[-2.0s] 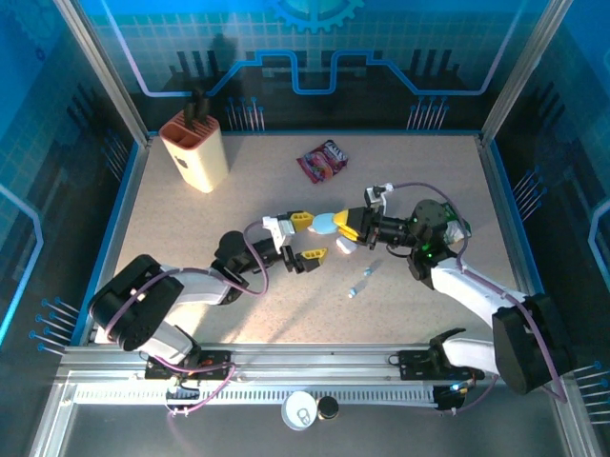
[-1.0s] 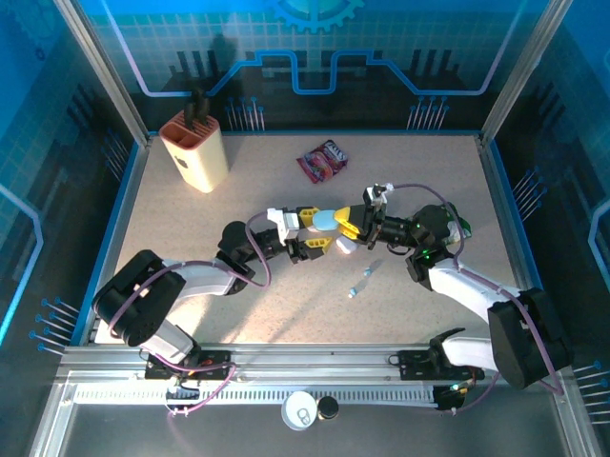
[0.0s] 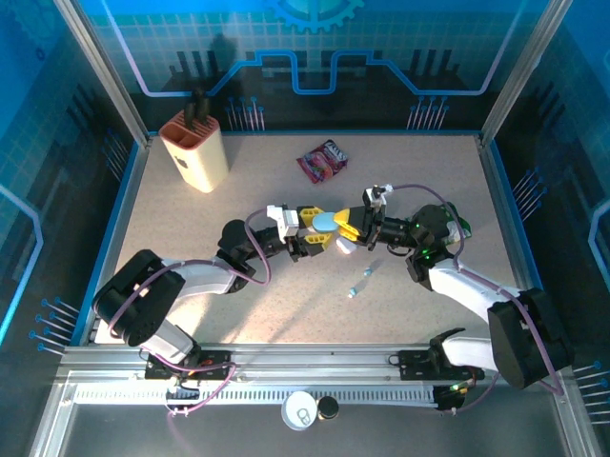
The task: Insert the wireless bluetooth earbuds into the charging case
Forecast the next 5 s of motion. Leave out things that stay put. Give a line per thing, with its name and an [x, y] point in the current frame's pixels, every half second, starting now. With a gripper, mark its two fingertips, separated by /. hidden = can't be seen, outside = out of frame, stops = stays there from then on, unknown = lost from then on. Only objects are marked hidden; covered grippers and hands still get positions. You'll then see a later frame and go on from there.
light blue charging case: [326, 222] [326, 222] [327, 224] [327, 234] [325, 245] [323, 247] stops
robot's left gripper: [329, 217]/[333, 234] [330, 217]/[334, 236] [331, 220]/[334, 233] [330, 233]/[332, 245] [328, 243]/[329, 257] [326, 247]/[327, 260] [325, 251]/[325, 264] [325, 253]/[325, 265] [326, 253]/[325, 265] [324, 251]/[323, 265] [323, 240]/[324, 265]
robot's right gripper: [336, 219]/[335, 222] [336, 218]/[335, 222] [337, 217]/[335, 225] [341, 222]/[353, 215] [329, 256]/[343, 229] [335, 237]/[353, 213] [332, 240]/[344, 218] [334, 234]/[347, 214] [320, 252]/[329, 225] [323, 241]/[324, 238] [324, 238]/[324, 236]

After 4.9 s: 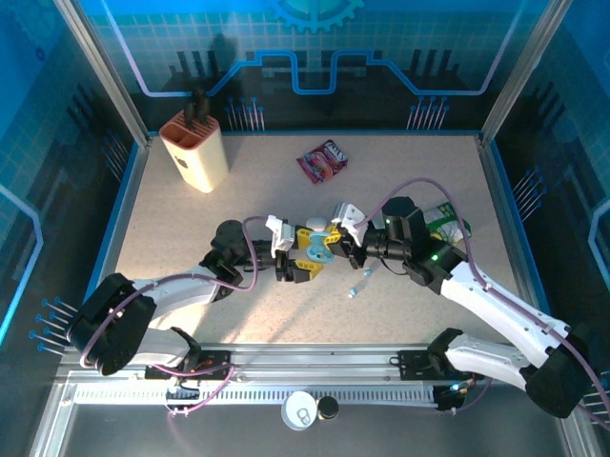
light blue charging case: [320, 248] [318, 243] [318, 244] [319, 244] [313, 234] [306, 228] stops
robot's left gripper: [323, 243]/[323, 265] [324, 239]/[325, 262] [324, 242]/[325, 258] [325, 244]/[325, 256] [314, 234]/[315, 246] stops
robot's right gripper: [324, 238]/[324, 237] [323, 232]/[324, 231] [323, 233]/[324, 231] [323, 234]/[324, 231] [344, 240]/[358, 221] [358, 270]/[372, 272] [348, 287]/[359, 291] [348, 287]/[355, 290] [349, 288]/[353, 290] [353, 281]/[357, 282] [369, 277]/[373, 278]

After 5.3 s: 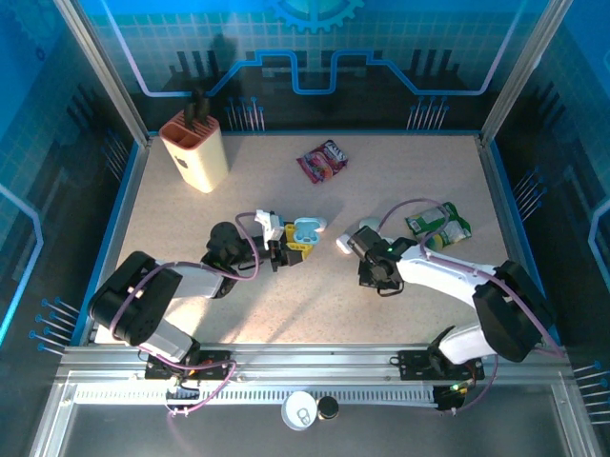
light blue charging case: [307, 231] [313, 234] [320, 237] [325, 239] [327, 240] [327, 240] [324, 239] [321, 240] [320, 239] [320, 239] [297, 227]
light blue earbud: hidden hidden hidden hidden hidden hidden hidden [326, 242] [325, 242] [325, 242] [303, 231]
light blue earbud: hidden hidden [368, 272] [368, 272] [368, 272] [368, 272] [368, 272] [368, 272] hidden hidden [356, 277]
robot's left gripper: [310, 234]/[313, 245] [313, 236]/[316, 246] [324, 241]/[328, 252] [327, 240]/[331, 251] [328, 242]/[332, 253] [327, 241]/[332, 252] [324, 239]/[329, 250] [322, 240]/[327, 251] [322, 240]/[327, 251] [322, 240]/[327, 251] [299, 229]/[306, 238]
robot's right gripper: [372, 278]/[376, 279] [370, 262]/[375, 263] [341, 239]/[346, 239] [325, 242]/[329, 242] [322, 239]/[326, 239] [319, 241]/[327, 240] [360, 243]/[374, 246] [361, 258]/[375, 261] [355, 267]/[371, 270] [344, 277]/[360, 280] [347, 270]/[364, 267]

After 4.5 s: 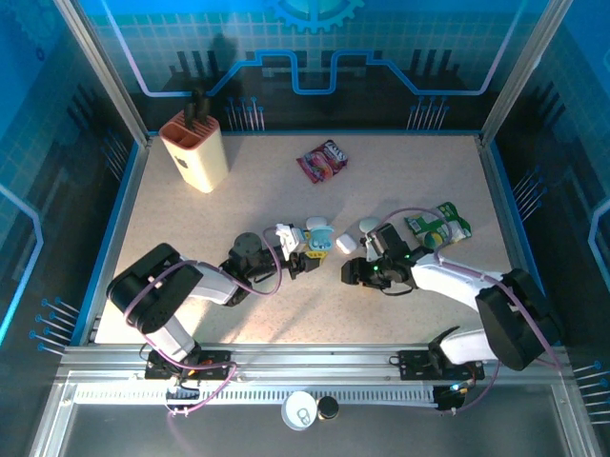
light blue charging case: [320, 239] [297, 227] [285, 222] [281, 222] [281, 222] [283, 224] [291, 234] [304, 245] stops
light blue earbud: [325, 242] [303, 231] [290, 226] [287, 226] [287, 226] [289, 229] [296, 238] [309, 251] stops
light blue earbud: hidden [356, 277] hidden hidden hidden hidden hidden [315, 251] [312, 252] [309, 252] [304, 252]
robot's left gripper: [322, 240]/[327, 251] [300, 229]/[306, 238] [283, 225]/[291, 233] [282, 225]/[290, 232] [282, 225]/[289, 232] [282, 225]/[290, 233] [294, 236]/[299, 246] [310, 248]/[311, 259] stops
robot's right gripper: [344, 277]/[360, 280] [347, 270]/[364, 267] [349, 272]/[360, 264] [353, 277]/[360, 270] [356, 277]/[361, 271] [358, 275]/[361, 271] [335, 252]/[339, 249] [320, 252]/[322, 250] [315, 253]/[317, 251] [314, 254]/[317, 251] [314, 254]/[323, 248]

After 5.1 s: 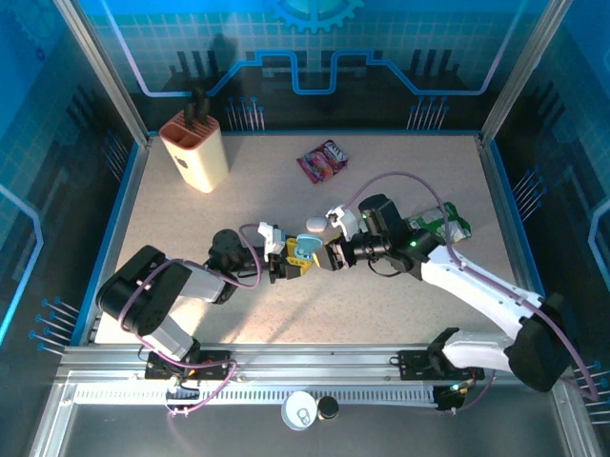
light blue charging case: [308, 248] [307, 248] [306, 246] [306, 240] [305, 235] [313, 238] [339, 251] [357, 267] [361, 275] stops
robot's left gripper: [312, 250]/[312, 262] [312, 251]/[312, 262] [311, 248]/[312, 259] [309, 237]/[311, 248] [309, 233]/[312, 244] [309, 232]/[313, 244] [307, 231]/[314, 258] [317, 249]/[322, 281] [300, 235]/[314, 265] [220, 213]/[253, 222] [197, 219]/[229, 219]
robot's right gripper: [315, 255]/[325, 248] [309, 247]/[323, 235] [309, 249]/[320, 239] [319, 235]/[329, 241] [309, 230]/[311, 238] [310, 234]/[311, 238] [335, 235]/[338, 237] [362, 268]/[367, 271] [369, 257]/[390, 266] [391, 222]/[423, 219] [396, 219]/[428, 215]

